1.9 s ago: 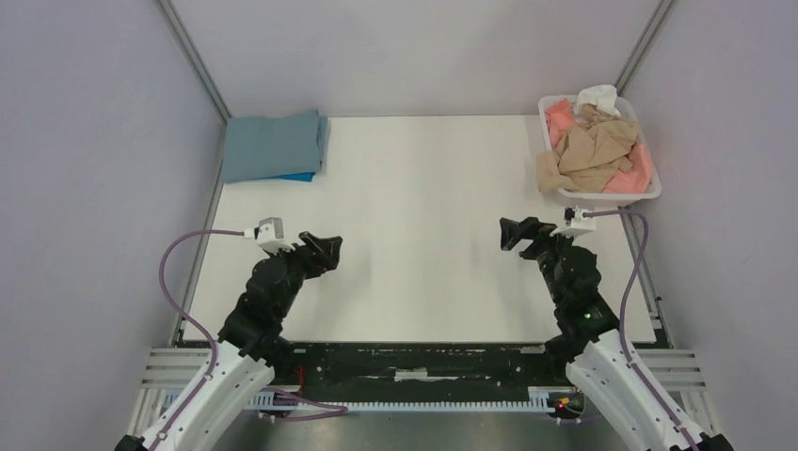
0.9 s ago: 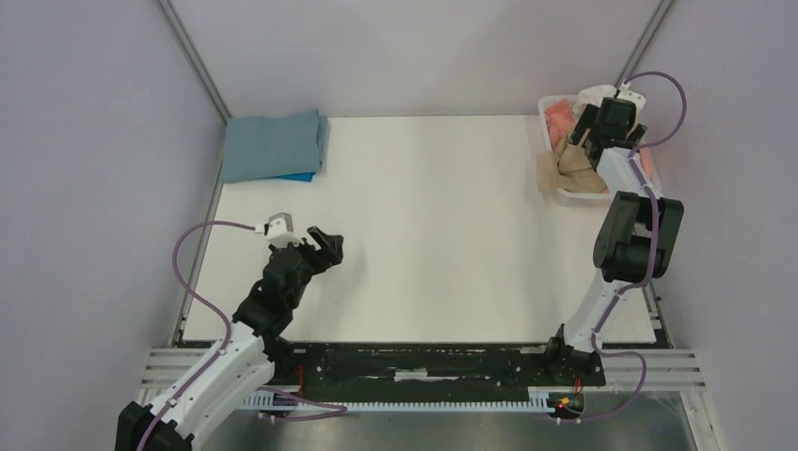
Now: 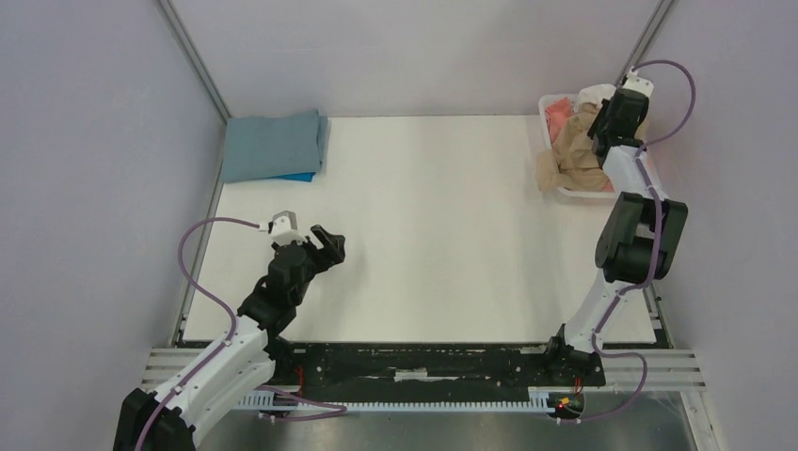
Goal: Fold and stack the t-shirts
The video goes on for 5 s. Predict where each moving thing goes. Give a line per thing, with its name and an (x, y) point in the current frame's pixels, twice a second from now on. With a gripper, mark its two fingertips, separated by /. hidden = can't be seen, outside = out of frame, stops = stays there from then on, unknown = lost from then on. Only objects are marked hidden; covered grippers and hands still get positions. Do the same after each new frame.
tan t-shirt: (586, 148) (549, 98) (363, 176) (387, 212) (409, 242) (409, 242) (408, 242) (408, 241) (409, 239) (398, 215) (392, 212)
robot's left gripper: (316, 245)/(342, 236) (319, 246)/(344, 238) (299, 255)/(320, 242) (295, 272)/(315, 255) (314, 283)/(333, 268) (332, 264)/(332, 264) (329, 257)/(329, 257) (327, 258)/(327, 258) (320, 229)/(320, 229) (262, 180)/(262, 180) (194, 166)/(194, 166)
robot's right gripper: (604, 126)/(605, 126) (556, 29)/(557, 29) (427, 81)/(428, 81) (499, 205)/(536, 209) (500, 227)/(536, 230) (487, 242)/(521, 241) (487, 264)/(519, 268) (501, 253)/(504, 254) (519, 217)/(520, 217) (580, 155)/(581, 155) (613, 169)/(614, 169)

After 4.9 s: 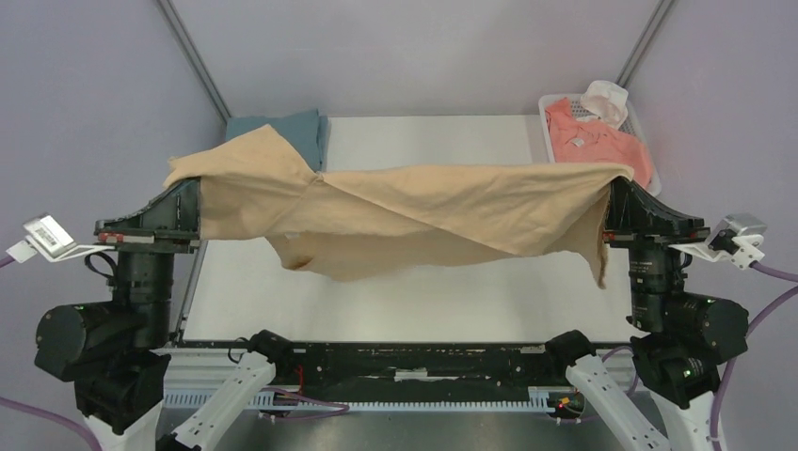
tan t-shirt: (391, 211) (399, 225) (412, 200) (391, 161) (355, 193) (388, 232) (420, 250) (421, 248) (421, 248) (415, 247) (413, 247)
robot's left gripper: (197, 167)/(197, 167) (295, 90)/(295, 90) (335, 107)/(335, 107) (262, 65)/(262, 65) (131, 85)/(131, 85) (271, 44)/(271, 44) (322, 145)/(347, 139) (372, 222)/(399, 219) (345, 272)/(373, 264) (328, 275)/(358, 265) (320, 275)/(350, 265)
robot's right gripper: (617, 167)/(618, 167) (545, 161)/(546, 161) (523, 152)/(523, 152) (569, 131)/(570, 132) (629, 162)/(630, 162) (560, 172)/(561, 172) (519, 187)/(553, 198) (480, 224)/(513, 210) (496, 258)/(518, 237) (492, 250)/(503, 238) (492, 248)/(500, 239)

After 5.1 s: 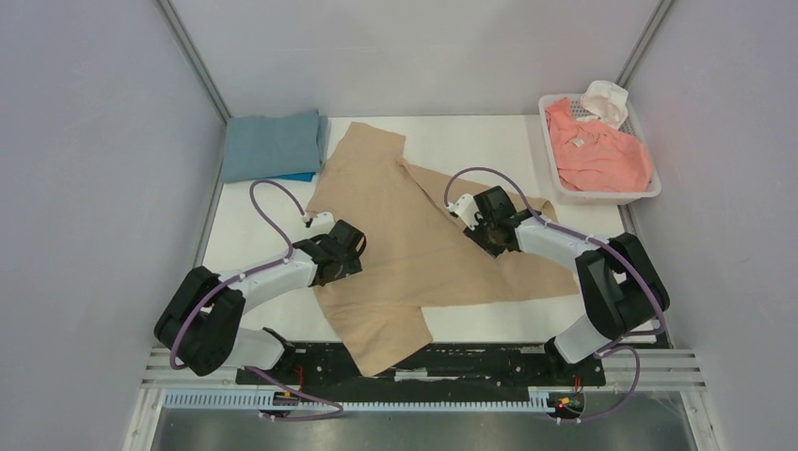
tan t-shirt: (413, 247) (411, 247) (411, 247) (424, 234) (424, 234) (423, 232) (419, 219) stops
robot's left gripper: (319, 275)/(349, 265) (318, 275)/(348, 265) (316, 276)/(346, 266) (314, 276)/(345, 266) (322, 256)/(352, 244) (334, 255)/(363, 243) (338, 220)/(363, 205) (350, 234)/(381, 225) (331, 329)/(359, 327) (347, 335)/(354, 334) (361, 316)/(361, 316)
robot's right gripper: (491, 247)/(496, 240) (492, 237)/(492, 237) (505, 182)/(505, 182) (528, 125)/(530, 125) (501, 135)/(537, 127) (490, 225)/(524, 225) (485, 227)/(516, 233) (515, 209)/(548, 221) (517, 241)/(550, 254) (517, 243)/(551, 257) (530, 251)/(564, 267)

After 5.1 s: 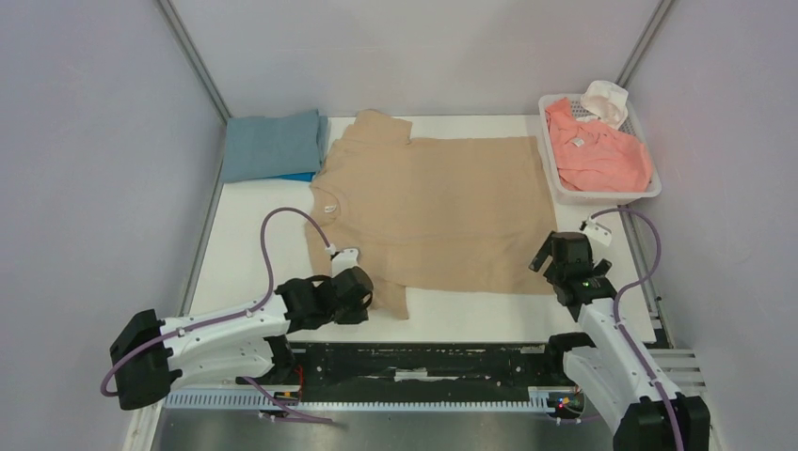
tan t-shirt: (420, 216) (420, 216) (420, 222) (423, 223) (430, 218) (429, 204) (426, 196) (426, 194) (426, 194) (425, 200) (420, 225)
robot's left gripper: (365, 312)/(365, 312) (362, 311)/(362, 311) (358, 321)/(358, 321) (354, 345)/(354, 345) (378, 274)/(378, 274) (363, 207)/(363, 207) (361, 184)/(361, 184) (350, 176)/(366, 170) (348, 194)/(370, 184) (357, 224)/(378, 213) (352, 263)/(376, 252)
robot's right gripper: (542, 261)/(575, 280) (552, 279)/(572, 293) (555, 283)/(556, 284) (556, 287)/(556, 288) (545, 272)/(546, 272) (545, 223)/(545, 223) (544, 211)/(544, 211) (543, 203)/(550, 207) (502, 189)/(535, 201) (492, 229)/(525, 237) (492, 255)/(525, 264)

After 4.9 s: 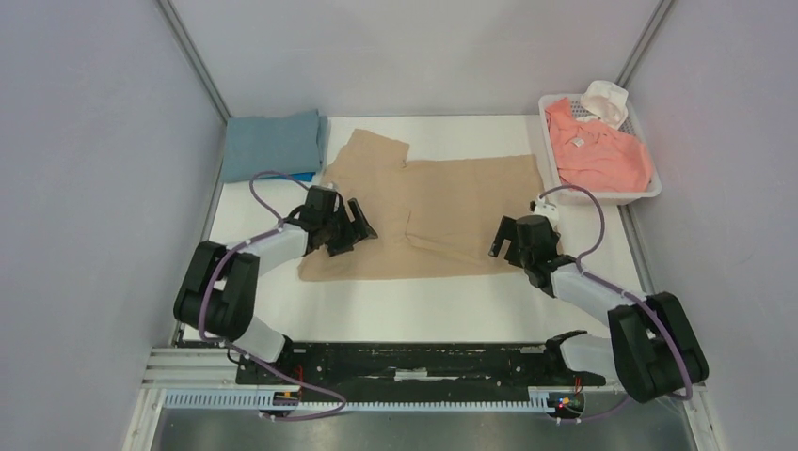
tan t-shirt: (421, 214) (416, 249) (413, 258) stops
robot's left gripper: (354, 247)/(376, 236) (341, 293)/(366, 281) (329, 293)/(356, 281) (337, 219)/(364, 206) (338, 164)/(362, 153) (343, 170)/(366, 163) (356, 173)/(356, 173) (351, 174)/(351, 174) (336, 175)/(336, 175) stops
robot's right gripper: (494, 245)/(527, 255) (490, 280)/(521, 290) (483, 299)/(517, 306) (483, 249)/(520, 254) (492, 221)/(528, 228) (489, 225)/(525, 231) (492, 229)/(528, 236) (499, 191)/(533, 200) (504, 184)/(535, 191) (503, 180)/(531, 188) (505, 180)/(517, 184)

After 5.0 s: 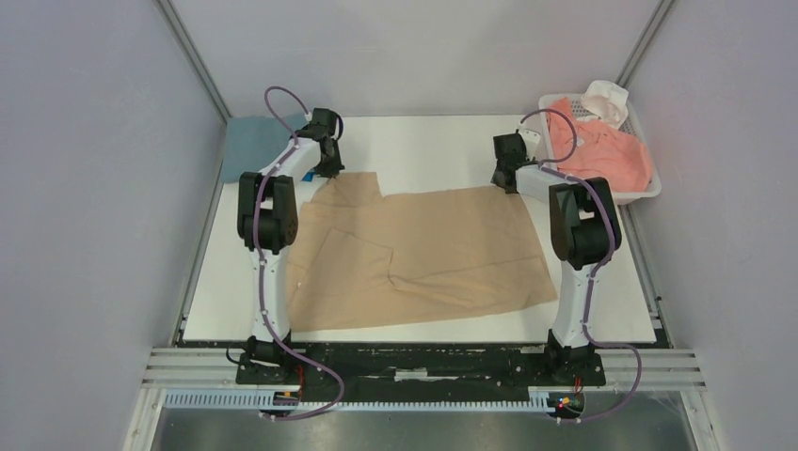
tan t-shirt: (410, 255) (410, 258) (411, 262) (415, 271) (420, 281) stops
robot's left gripper: (333, 176)/(333, 176) (334, 175)/(334, 175) (341, 195)/(341, 195) (339, 227)/(339, 227) (317, 249)/(317, 249) (319, 274)/(321, 273) (316, 279)/(338, 265) (347, 268)/(371, 256) (368, 287)/(393, 282) (364, 272)/(391, 268) (374, 266)/(401, 261)
robot's right gripper: (506, 180)/(517, 184) (513, 186)/(513, 186) (512, 206)/(513, 206) (524, 220)/(525, 220) (537, 227)/(538, 227) (538, 247)/(541, 248) (535, 250)/(572, 264) (485, 257)/(516, 260) stops

